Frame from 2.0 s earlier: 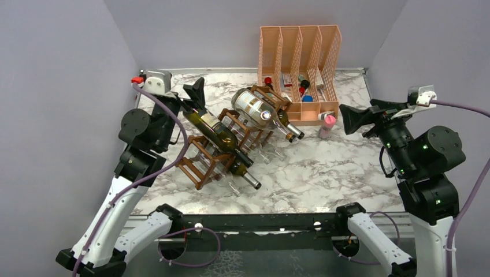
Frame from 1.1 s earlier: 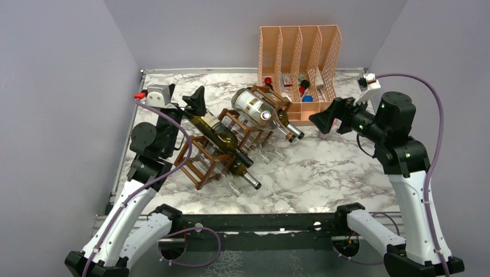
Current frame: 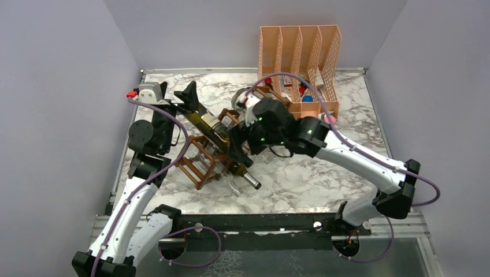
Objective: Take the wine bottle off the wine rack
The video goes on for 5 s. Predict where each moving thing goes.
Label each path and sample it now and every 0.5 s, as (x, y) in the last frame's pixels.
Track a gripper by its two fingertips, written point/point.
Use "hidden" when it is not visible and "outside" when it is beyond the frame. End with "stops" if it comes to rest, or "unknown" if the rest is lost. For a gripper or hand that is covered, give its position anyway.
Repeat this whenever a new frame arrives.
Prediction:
dark green wine bottle with cream label: (214, 132) (214, 132) (213, 131) (213, 130) (213, 130) (219, 129) (236, 102) (272, 93) (279, 106) (256, 124) (244, 136)
robot's left gripper: (166, 81)/(194, 81) (166, 81)/(193, 81) (167, 81)/(194, 81) (166, 81)/(192, 80) (164, 81)/(191, 80) (149, 86)/(176, 80) (146, 87)/(173, 81) (190, 76)/(214, 88) (239, 87)/(251, 120) (271, 120)/(272, 153) (263, 131)/(261, 161)
robot's right gripper: (228, 156)/(247, 142) (236, 168)/(253, 153) (231, 164)/(245, 150) (231, 163)/(242, 151) (234, 159)/(239, 154) (240, 159)/(246, 154) (250, 140)/(256, 136) (290, 133)/(297, 129) (302, 152)/(309, 147) (280, 161)/(285, 155) (276, 171)/(281, 165)

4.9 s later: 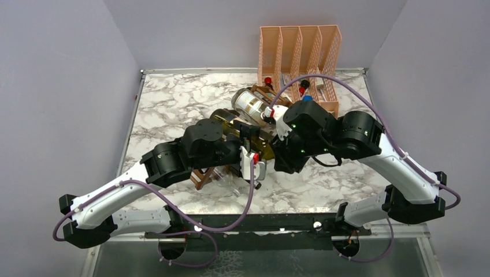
dark green wine bottle with cream label: (245, 135) (242, 140) (245, 145) (245, 132) (208, 89) (156, 64) (154, 76) (153, 81) (148, 85) stops
robot's left gripper: (261, 129)/(260, 159) (266, 134)/(263, 159) (259, 134)/(259, 158) (250, 117)/(260, 140) (218, 65)/(241, 80) (142, 56)/(164, 54) (141, 70)/(160, 67) (144, 79)/(162, 77) (135, 80)/(153, 76) (132, 80)/(153, 74) (127, 77)/(148, 69)
robot's right gripper: (276, 167)/(281, 161) (278, 174)/(282, 167) (268, 162)/(280, 147) (291, 134)/(311, 117) (311, 127)/(331, 113) (290, 135)/(311, 122) (287, 134)/(308, 123) (259, 135)/(282, 124) (262, 140)/(285, 127) stops

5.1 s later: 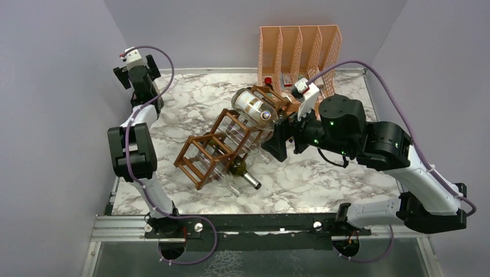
square clear glass bottle: (212, 168) (212, 168) (212, 168) (212, 168) (212, 168) (212, 168) (217, 174) (226, 177) (235, 181) (243, 181) (257, 160)
robot's left gripper: (124, 73)/(146, 64) (121, 66)/(145, 56) (183, 65)/(206, 72) (194, 82)/(219, 99) (186, 81)/(212, 95) (185, 81)/(212, 94) (186, 81)/(213, 94) (188, 81)/(214, 94) (187, 81)/(213, 94) (188, 83)/(214, 96) (206, 83)/(228, 101)
robot's right gripper: (263, 144)/(284, 128) (264, 158)/(283, 141) (246, 172)/(264, 158) (225, 185)/(241, 172) (222, 190)/(233, 181) (219, 189)/(226, 184) (225, 193)/(232, 187) (233, 196)/(240, 190) (249, 200)/(255, 193) (263, 203)/(270, 195) (286, 195)/(294, 188)

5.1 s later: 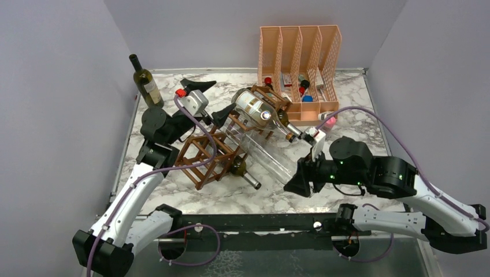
square clear glass bottle: (260, 155) (240, 135) (220, 130) (214, 135) (213, 138) (215, 140) (199, 130) (172, 114) (144, 98) (140, 97) (139, 100)
robot's left gripper: (217, 82)/(236, 103) (227, 106)/(237, 136) (223, 121)/(231, 150) (230, 131)/(233, 152) (233, 134)/(235, 152) (230, 130)/(234, 148) (220, 112)/(229, 129) (187, 67)/(206, 76) (131, 80)/(148, 78) (132, 93)/(147, 89) (128, 95)/(143, 92)
robot's right gripper: (284, 186)/(292, 178) (255, 161)/(266, 153) (239, 157)/(249, 148) (232, 161)/(242, 152) (231, 163)/(241, 154) (229, 157)/(245, 141) (267, 141)/(284, 122) (280, 147)/(296, 130) (290, 149)/(306, 134) (269, 141)/(288, 127) (259, 138)/(280, 124)

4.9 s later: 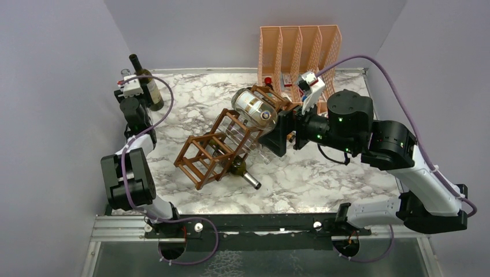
square clear glass bottle: (138, 99) (142, 104) (147, 108) stops
green wine bottle with silver neck: (233, 162) (233, 162) (233, 162) (233, 162) (233, 162) (233, 162) (233, 162) (233, 162) (228, 161) (217, 157) (217, 157)
robot's left gripper: (127, 91)/(142, 88) (131, 97)/(145, 94) (137, 99)/(151, 96) (131, 103)/(153, 97) (132, 99)/(154, 92) (120, 86)/(145, 76) (170, 63)/(195, 71) (178, 65)/(201, 74) (179, 66)/(202, 75) (174, 65)/(198, 74) (169, 64)/(193, 70)
robot's right gripper: (259, 138)/(280, 124) (264, 143)/(284, 128) (270, 147)/(289, 132) (271, 146)/(289, 132) (271, 148)/(289, 133) (275, 153)/(295, 138) (263, 153)/(285, 140) (229, 178)/(240, 165) (211, 174)/(221, 163) (195, 170)/(205, 159) (212, 160)/(228, 142)

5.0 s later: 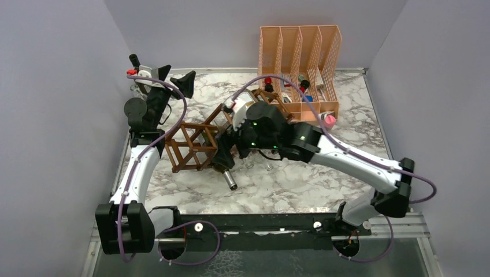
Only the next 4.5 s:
wide clear bottle with white and gold label: (250, 112) (250, 112) (250, 112) (250, 112) (254, 112) (260, 113) (266, 115) (281, 129) (296, 150) (305, 164)
robot's left gripper: (169, 65)/(193, 70) (173, 60)/(194, 64) (174, 61)/(195, 65) (172, 59)/(193, 60) (172, 59)/(192, 61) (182, 60)/(202, 65) (199, 62)/(220, 72) (226, 70)/(243, 90) (284, 135)/(285, 167) (309, 167)/(303, 192)
robot's right gripper: (213, 159)/(229, 142) (252, 147)/(275, 135) (256, 141)/(277, 133) (251, 140)/(268, 134) (252, 143)/(265, 138) (258, 145)/(269, 141) (270, 146)/(280, 143) (305, 160)/(316, 155) (321, 185)/(332, 180) (317, 197)/(328, 193)

